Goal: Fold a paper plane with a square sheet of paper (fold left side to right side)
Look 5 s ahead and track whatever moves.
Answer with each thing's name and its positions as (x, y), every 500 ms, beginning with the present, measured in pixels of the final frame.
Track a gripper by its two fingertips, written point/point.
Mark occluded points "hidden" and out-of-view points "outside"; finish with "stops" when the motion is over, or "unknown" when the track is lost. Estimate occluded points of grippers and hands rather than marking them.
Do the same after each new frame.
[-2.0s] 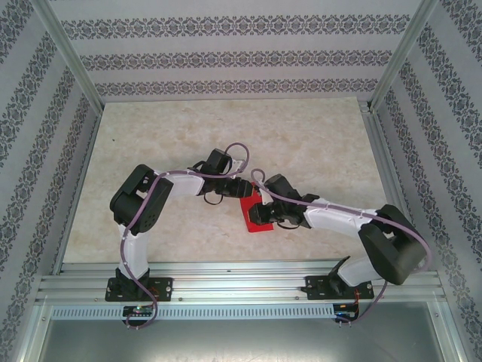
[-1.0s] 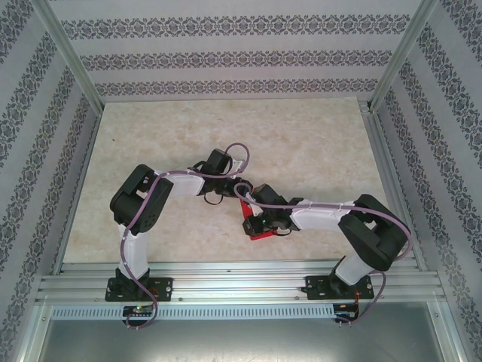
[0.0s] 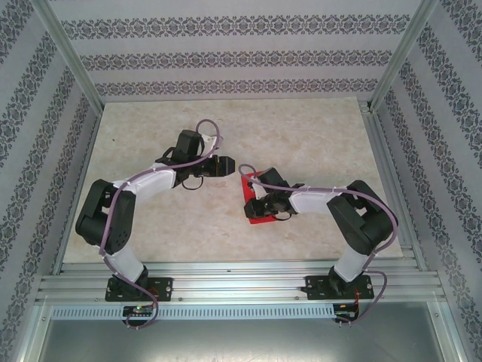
robot's left gripper: (228, 168)/(236, 167) (244, 179)/(251, 177) (249, 178)/(254, 176) (248, 179)/(254, 178) (248, 180)/(255, 180) (248, 180)/(255, 180) (248, 179)/(254, 179) (248, 179)/(255, 180) (247, 179)/(256, 178) (244, 190)/(250, 188) (253, 192)/(257, 191)
robot's right gripper: (246, 214)/(247, 214) (246, 207)/(247, 207) (246, 207)/(247, 207) (248, 211)/(250, 211) (250, 213)/(251, 213) (247, 211)/(248, 210) (251, 222)/(252, 222) (260, 204)/(261, 204) (269, 171)/(271, 172) (251, 174)/(253, 174) (251, 178)/(252, 179)

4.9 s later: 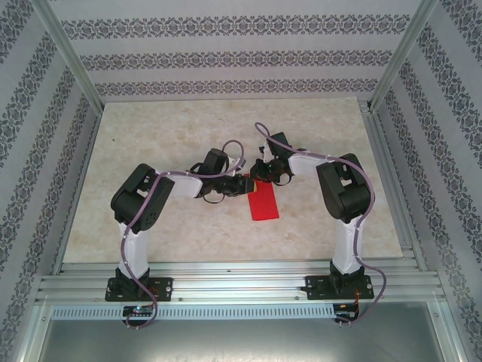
robot's left gripper: (252, 191)/(256, 190) (254, 196)/(259, 196) (254, 204)/(260, 205) (257, 218)/(263, 219) (253, 229)/(260, 231) (244, 197)/(252, 197) (247, 200)/(255, 198) (249, 202)/(257, 201) stops
robot's right gripper: (250, 178)/(252, 179) (251, 178)/(253, 179) (251, 179)/(253, 180) (251, 180)/(253, 180) (251, 178)/(253, 179) (270, 177)/(278, 180) (274, 210)/(282, 212) (273, 212)/(280, 214) (275, 211)/(282, 214) stops

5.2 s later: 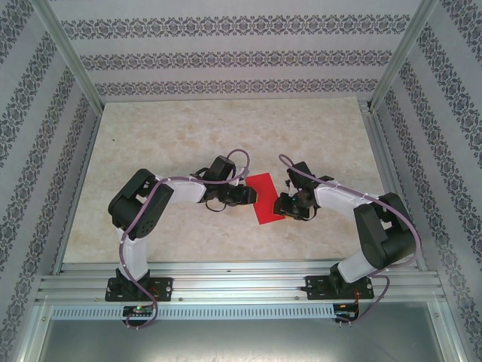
robot's left gripper: (249, 203)/(257, 201) (249, 203)/(257, 201) (249, 203)/(257, 201) (250, 203)/(257, 201) (244, 199)/(253, 198) (225, 189)/(236, 187) (221, 190)/(233, 189) (226, 194)/(235, 193) (236, 209)/(245, 208) (239, 214)/(248, 213) (243, 215)/(248, 214)
robot's right gripper: (275, 213)/(284, 216) (274, 213)/(283, 216) (275, 213)/(282, 216) (261, 207)/(267, 210) (267, 189)/(277, 191) (257, 200)/(281, 203) (248, 207)/(272, 208) (249, 196)/(272, 199) (256, 175)/(276, 178) (253, 175)/(271, 178) (254, 177)/(270, 180)

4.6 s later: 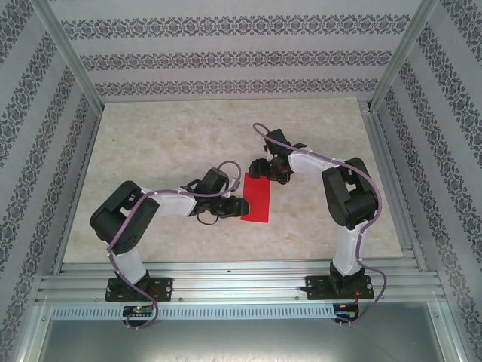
robot's left gripper: (240, 214)/(249, 213) (244, 215)/(248, 214) (248, 212)/(249, 212) (252, 207)/(252, 207) (253, 205)/(254, 205) (254, 205)/(254, 205) (253, 205)/(254, 205) (252, 208)/(252, 207) (251, 209)/(252, 208) (250, 210)/(251, 209) (232, 206)/(245, 203)
robot's right gripper: (253, 175)/(271, 178) (254, 177)/(270, 180) (265, 189)/(279, 197) (263, 203)/(274, 214) (261, 206)/(273, 218) (260, 203)/(270, 215) (263, 202)/(272, 212) (264, 203)/(273, 212) (266, 204)/(271, 209) (269, 210)/(269, 210) (267, 208)/(267, 208)

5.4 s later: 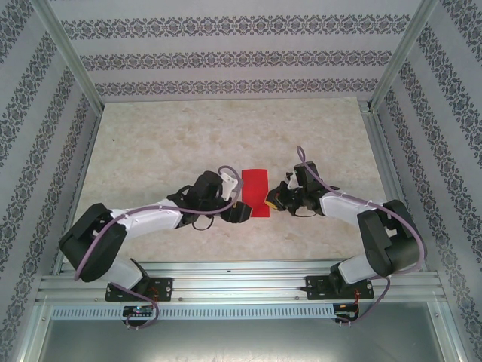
robot's left gripper: (238, 206)/(251, 212) (249, 205)/(260, 213) (254, 207)/(259, 211) (255, 208)/(255, 209) (246, 203)/(247, 204) (245, 202)/(246, 202) (244, 200)/(245, 201) stops
robot's right gripper: (264, 202)/(264, 202) (261, 201)/(261, 201) (261, 201)/(261, 201) (261, 198)/(263, 201) (262, 203)/(262, 204) (264, 214)/(264, 214) stops

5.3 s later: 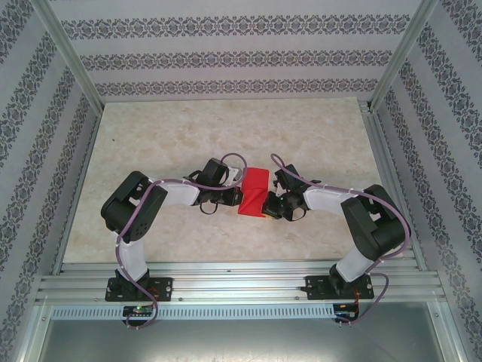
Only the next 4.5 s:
robot's left gripper: (241, 199)/(242, 199) (241, 199)/(241, 199) (241, 199)/(241, 199) (241, 199)/(241, 199) (241, 199)/(241, 199) (241, 199)/(241, 199) (241, 199)/(241, 199) (238, 195)/(241, 195) (245, 204)/(247, 204) (243, 211)/(244, 211)
robot's right gripper: (263, 214)/(263, 214) (263, 214)/(263, 214) (258, 195)/(259, 196) (248, 196)/(250, 197) (247, 198)/(248, 198) stops

